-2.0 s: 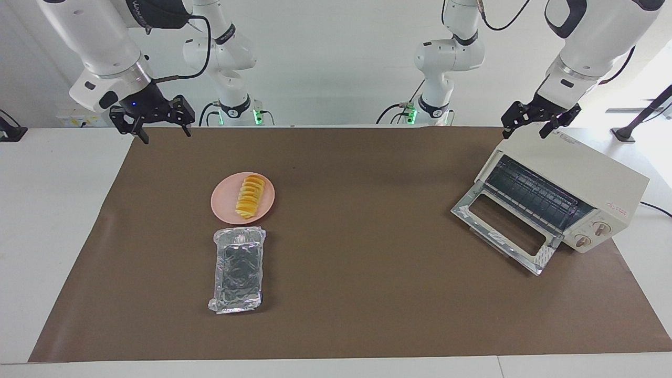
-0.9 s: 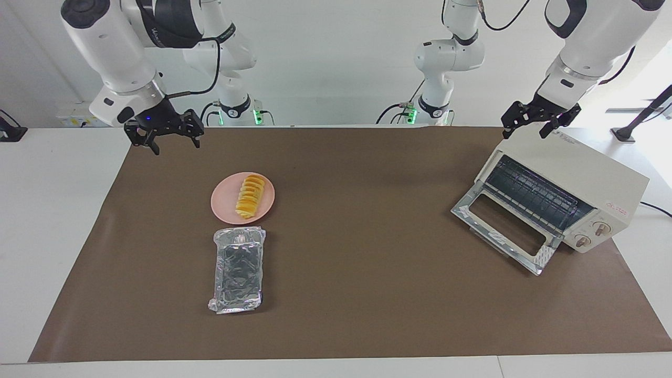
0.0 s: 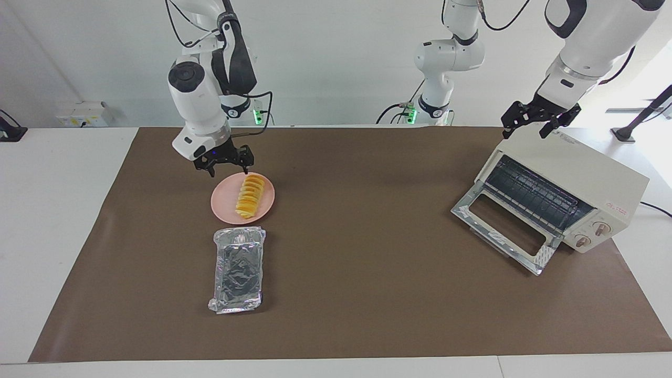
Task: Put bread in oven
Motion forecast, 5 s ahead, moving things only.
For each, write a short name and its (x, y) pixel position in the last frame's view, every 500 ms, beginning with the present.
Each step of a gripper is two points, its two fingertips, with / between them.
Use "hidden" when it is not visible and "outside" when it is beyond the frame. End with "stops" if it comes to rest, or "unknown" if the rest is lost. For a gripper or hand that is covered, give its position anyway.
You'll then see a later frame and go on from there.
yellow ridged bread: (250, 196) (250, 196) (250, 196) (250, 196) (249, 197) (241, 201) (233, 224) (235, 252) (239, 279) (239, 285) (238, 285)
robot's right gripper: (224, 183)/(253, 181) (235, 197)/(262, 195) (236, 197)/(262, 195) (240, 200)/(260, 198) (247, 201)/(252, 200) (238, 200)/(242, 199) (228, 227)/(232, 226) (232, 268)/(236, 267) (237, 289)/(240, 288) (229, 288)/(247, 284) (203, 279)/(237, 271)

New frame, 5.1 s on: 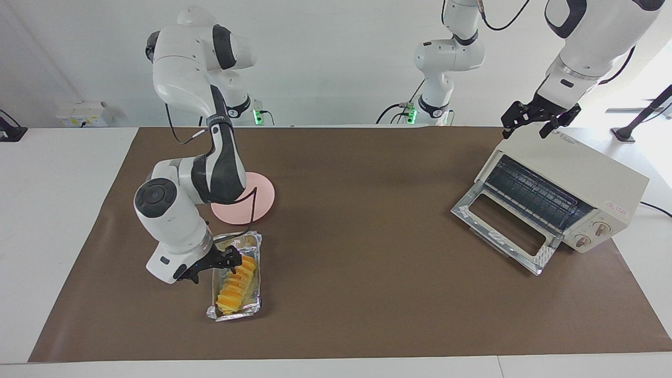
yellow ridged bread: (237, 285) (237, 285) (236, 284) (235, 283) (258, 264) (313, 235) (365, 216) stops
aluminium foil tray: (236, 276) (236, 276) (235, 275) (236, 275) (259, 255) (316, 226) (369, 209) stops
robot's left gripper: (508, 136)/(542, 135) (508, 136)/(542, 135) (506, 136)/(541, 135) (506, 136)/(541, 135) (506, 136)/(541, 135) (507, 136)/(541, 135) (509, 137)/(543, 135) (510, 148)/(543, 146) (508, 148)/(542, 146) (496, 158)/(531, 157) (431, 191)/(463, 188)
robot's right gripper: (198, 280)/(233, 271) (193, 286)/(224, 277) (207, 281)/(215, 279) (212, 280)/(213, 279) (223, 261)/(224, 261) (300, 220)/(300, 220) (349, 210)/(350, 210) (354, 210)/(354, 210) (345, 208)/(358, 208) (314, 197)/(345, 199) (253, 203)/(287, 202)

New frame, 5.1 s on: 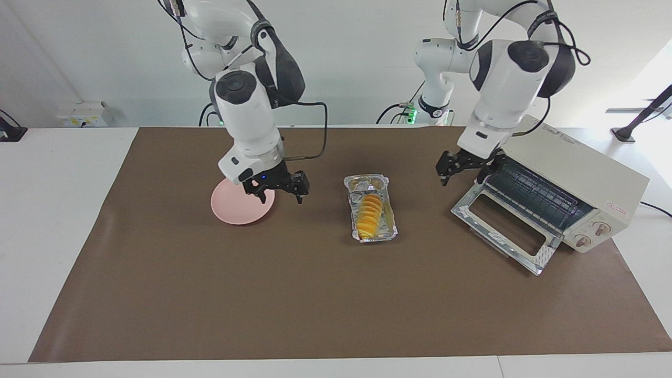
yellow ridged bread: (370, 216) (370, 216) (370, 216) (370, 216) (370, 216) (369, 216) (387, 216) (444, 221) (487, 223) (510, 222) (526, 217)
aluminium foil tray: (372, 209) (372, 209) (372, 209) (372, 209) (372, 209) (371, 209) (390, 209) (444, 214) (486, 215) (510, 215) (525, 210)
robot's left gripper: (409, 199)/(441, 195) (353, 199)/(383, 196) (330, 210)/(358, 206) (330, 208)/(358, 205) (333, 209)/(356, 206) (346, 209)/(349, 209) (367, 208)/(368, 208) (416, 217)/(417, 217) (476, 224)/(476, 224) (490, 222)/(490, 221) (501, 219)/(501, 219)
robot's right gripper: (233, 204)/(268, 201) (179, 189)/(216, 182) (161, 150)/(199, 141) (148, 143)/(188, 136) (141, 137)/(182, 130) (144, 132)/(184, 127) stops

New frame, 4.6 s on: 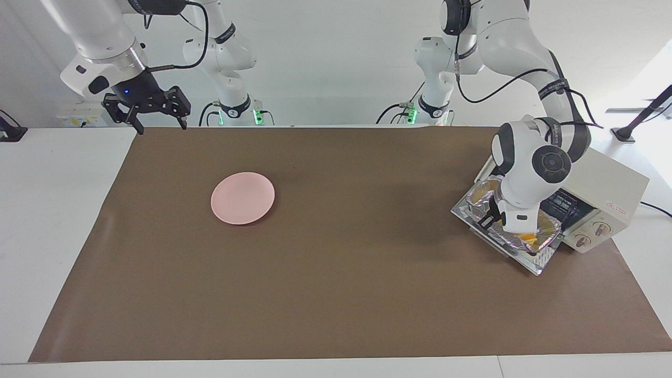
yellow ridged bread: (513, 222) (528, 216) (535, 210) (537, 206) (535, 203) stops
aluminium foil tray: (513, 215) (527, 209) (535, 204) (537, 199) (536, 197) stops
robot's left gripper: (492, 221)/(492, 221) (503, 219)/(503, 218) (513, 213)/(514, 213) (518, 209)/(518, 209) (513, 207)/(514, 206) (512, 204)/(512, 204) (510, 204)/(513, 200) (509, 211)/(526, 192) (517, 205)/(535, 184) (544, 180)/(566, 163) (561, 140)/(589, 132)

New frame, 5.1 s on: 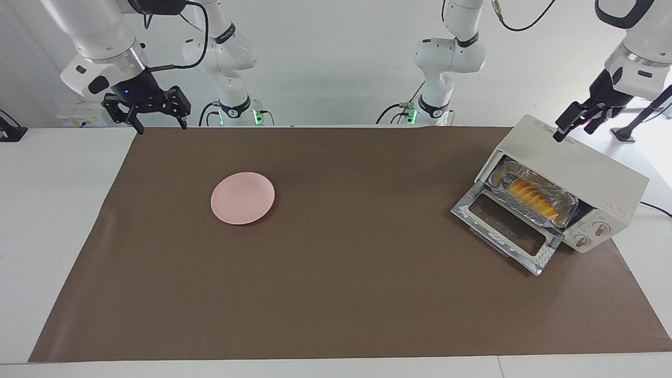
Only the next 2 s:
robot's left gripper: (558, 138)/(587, 130) (550, 141)/(581, 135) (547, 141)/(578, 135) (533, 139)/(565, 134) (519, 138)/(552, 135)

